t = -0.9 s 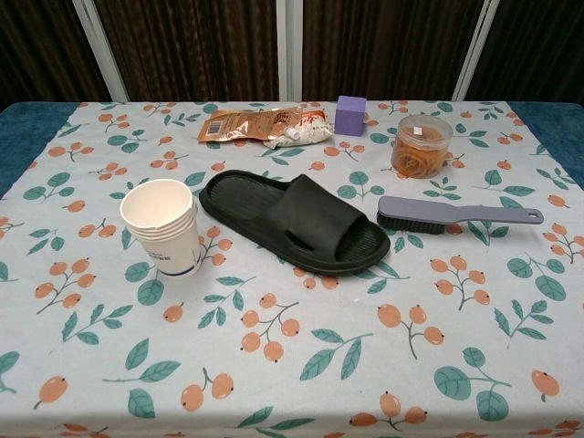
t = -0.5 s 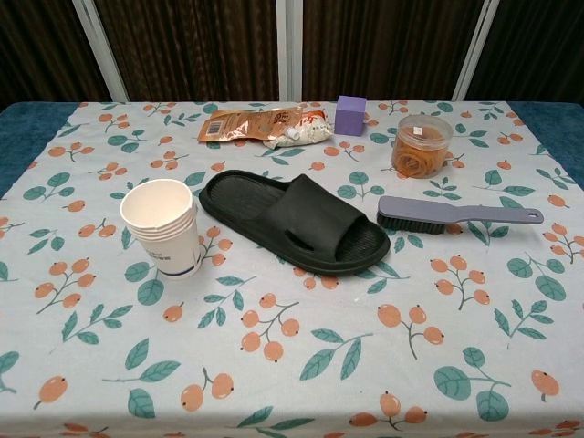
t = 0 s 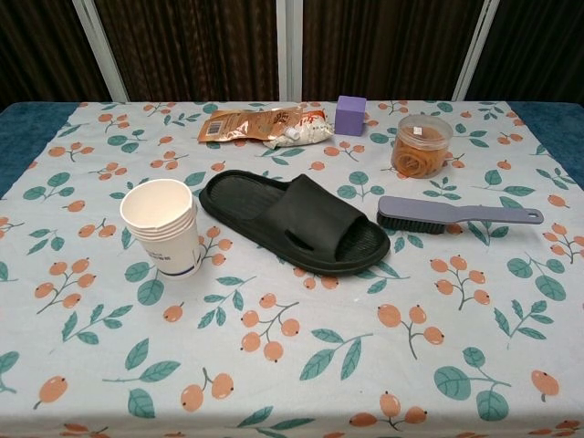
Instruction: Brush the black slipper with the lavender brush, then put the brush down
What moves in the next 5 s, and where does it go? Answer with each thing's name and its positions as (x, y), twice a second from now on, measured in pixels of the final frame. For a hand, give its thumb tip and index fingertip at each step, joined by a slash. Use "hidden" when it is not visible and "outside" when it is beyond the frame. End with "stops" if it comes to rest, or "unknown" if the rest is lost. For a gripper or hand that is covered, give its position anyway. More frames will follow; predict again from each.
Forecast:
lavender brush: (459, 214) (459, 214) (459, 214) (459, 215) (462, 209) (464, 195) (464, 184) (531, 83) (520, 93) (514, 104) (501, 128)
left robot hand: outside outside outside outside outside outside outside (36, 128)/(94, 2) (179, 157)/(245, 76) (204, 193)/(273, 133) (209, 220)/(277, 167)
right robot hand: outside (519, 242)/(485, 190) (495, 248)/(474, 206) (479, 257)/(463, 212) (464, 246)/(455, 203) (455, 224)/(457, 206) (463, 197)/(464, 184) (527, 107)/(531, 94) (510, 114)/(517, 102) (503, 123)/(509, 111) (492, 145)/(497, 133)

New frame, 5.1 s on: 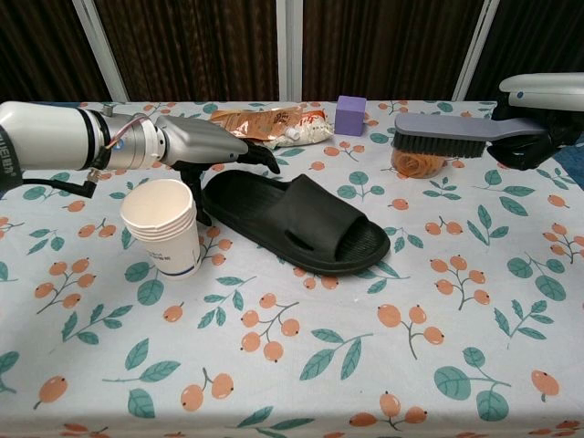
lavender brush: (498, 133) (443, 160) (397, 184) (398, 212) (377, 212) (377, 187) (365, 192) (412, 206) (499, 157) (462, 214) (464, 214)
left robot hand: (210, 224)/(278, 172) (211, 225)/(269, 178) (210, 224)/(263, 180) (208, 223)/(261, 180) (207, 222)/(260, 179) (208, 221)/(261, 178) (208, 219)/(262, 177) (208, 216)/(263, 173) (216, 172)/(280, 106) (148, 83)/(151, 3) outside
right robot hand: (489, 151)/(495, 138) (436, 173)/(440, 159) (391, 196)/(391, 179) (395, 225)/(390, 203) (377, 227)/(369, 203) (375, 202)/(370, 181) (362, 204)/(357, 185) (407, 218)/(404, 198) (493, 177)/(496, 158) (485, 235)/(464, 203) (554, 193)/(503, 99)

